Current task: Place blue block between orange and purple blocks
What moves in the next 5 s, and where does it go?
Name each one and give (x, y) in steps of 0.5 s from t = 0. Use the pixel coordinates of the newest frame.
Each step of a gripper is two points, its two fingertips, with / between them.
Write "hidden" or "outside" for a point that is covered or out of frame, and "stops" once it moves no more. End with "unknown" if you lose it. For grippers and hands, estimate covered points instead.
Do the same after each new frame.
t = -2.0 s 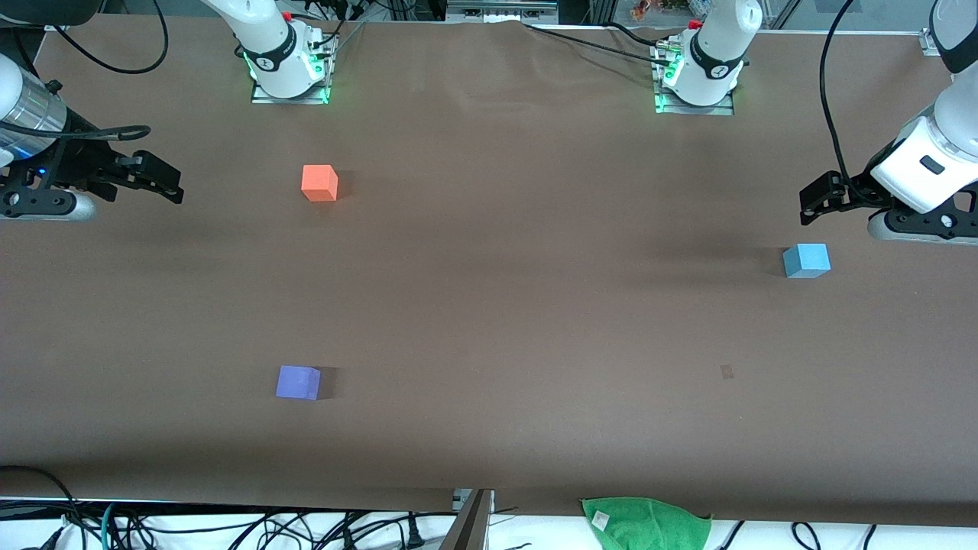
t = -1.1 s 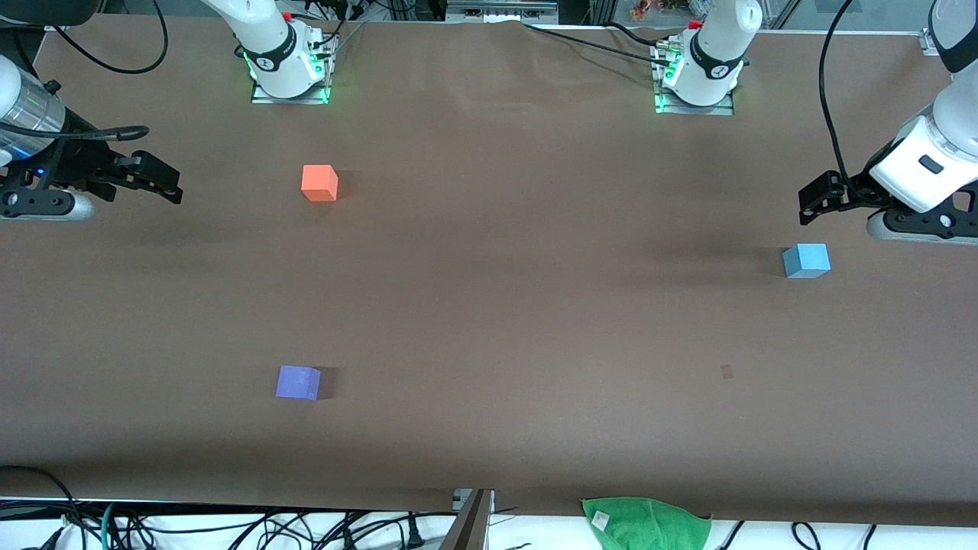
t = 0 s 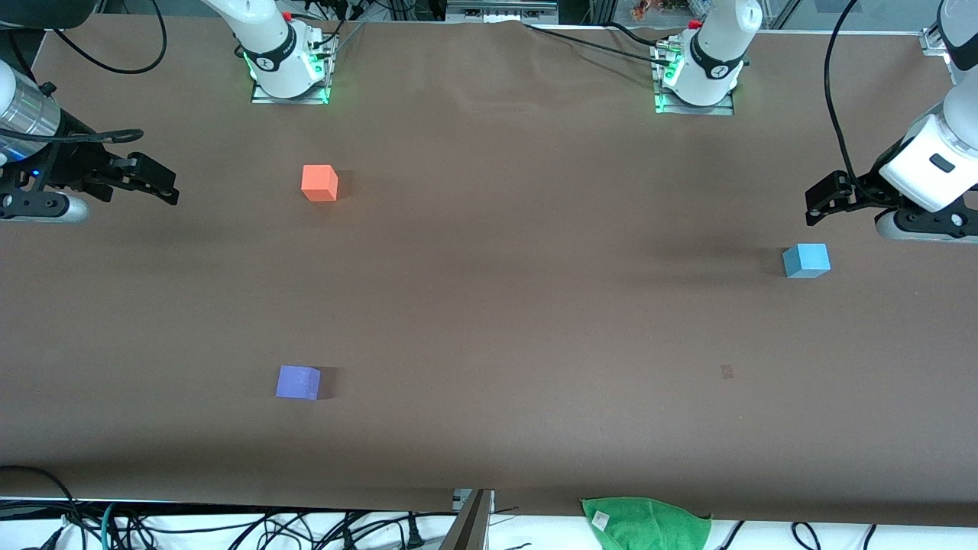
robot's left gripper: (810, 219)/(874, 223) (825, 225)/(888, 227) (874, 255)/(930, 250) (849, 263)/(898, 260) (819, 269)/(864, 271) (809, 262)/(853, 267) (792, 258)/(833, 263) (792, 259)/(832, 264) (793, 259)/(818, 263) (798, 257)/(824, 261) (819, 247)/(850, 256)

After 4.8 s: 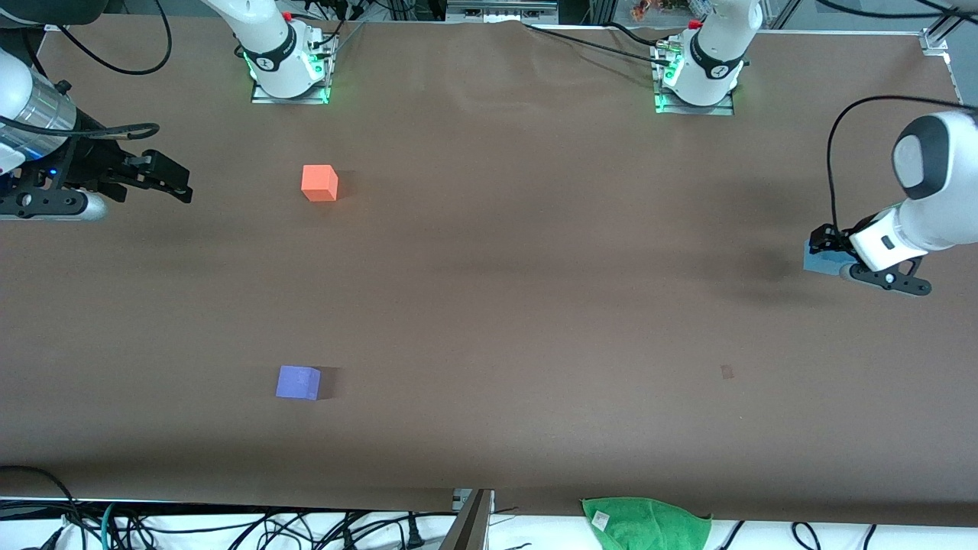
light blue block: (825, 257) (782, 259) (658, 265) hidden (533, 272) stops
robot's left gripper: (814, 249)/(843, 257) (794, 249)/(827, 260) (651, 253)/(682, 262) (550, 262)/(578, 269) (523, 265)/(549, 270) (516, 272)/(552, 275) (509, 265)/(550, 269) (566, 249)/(615, 255) (692, 259)/(748, 269) (794, 244)/(859, 253) (809, 239)/(877, 252)
robot's right gripper: (127, 196)/(187, 197) (127, 196)/(187, 197) (127, 196)/(187, 197) (127, 196)/(187, 197) (124, 197)/(184, 198) (130, 201)/(189, 203) (142, 217)/(198, 219) (189, 234)/(242, 233) (290, 245)/(341, 246) (439, 264)/(482, 271) (500, 254)/(540, 261)

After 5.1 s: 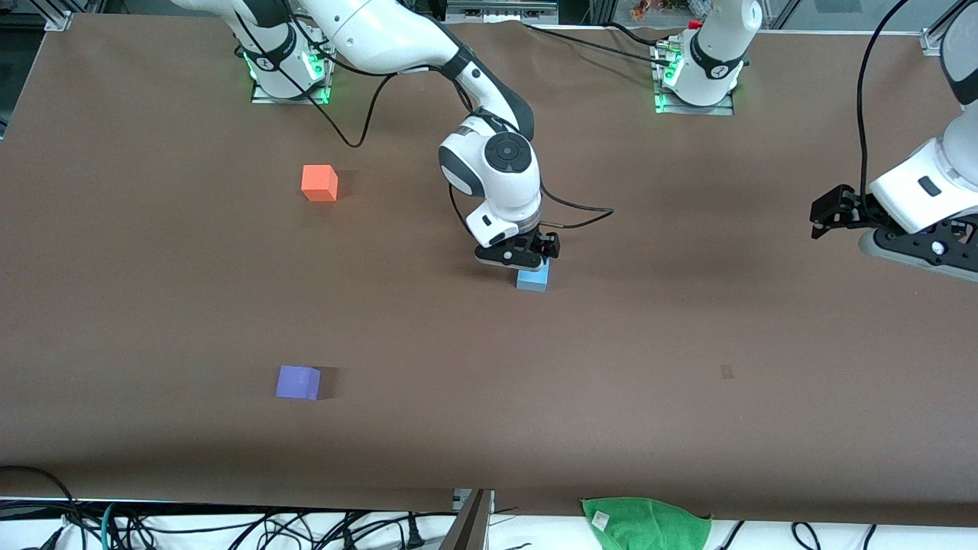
light blue block: (533, 272) (533, 272) (533, 272) (529, 275) (508, 282) (405, 295) (315, 282) (315, 272) stops
robot's left gripper: (816, 233)/(882, 249) (801, 198)/(864, 216) (804, 183)/(866, 198) (806, 180)/(867, 193) (804, 186)/(866, 198) (804, 187)/(865, 200) (808, 188)/(869, 199) (808, 188)/(869, 200) (809, 193)/(871, 205) stops
robot's right gripper: (503, 254)/(543, 260) (513, 257)/(552, 263) (511, 261)/(550, 267) (512, 271)/(547, 277) (495, 287)/(521, 290) (389, 299)/(418, 299) (296, 283)/(323, 282) (298, 276)/(324, 275) (301, 275)/(327, 275) (293, 275)/(331, 275) (274, 270)/(316, 270)

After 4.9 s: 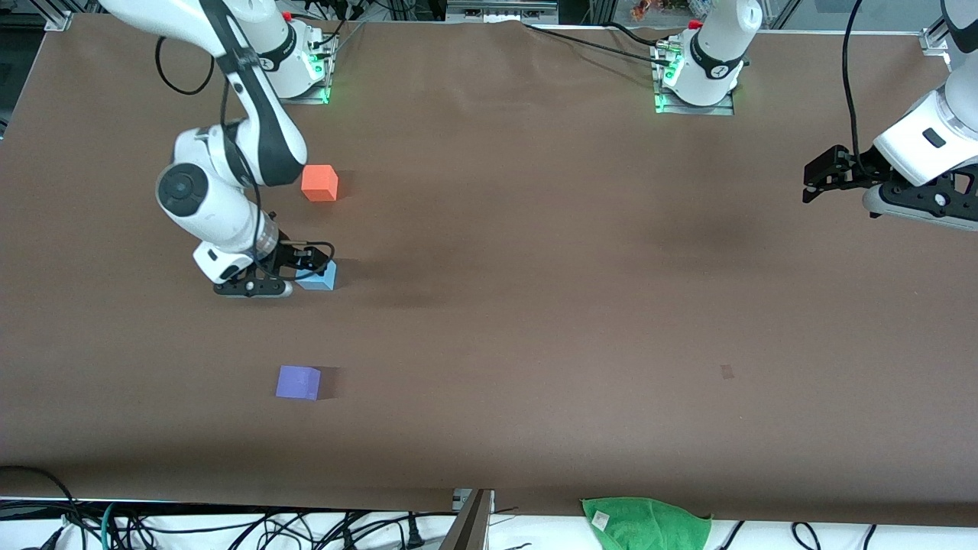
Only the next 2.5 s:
robot's right gripper: (278, 272)/(319, 272) (243, 247)/(290, 246) (157, 195)/(212, 195) (100, 179)/(158, 182) stops

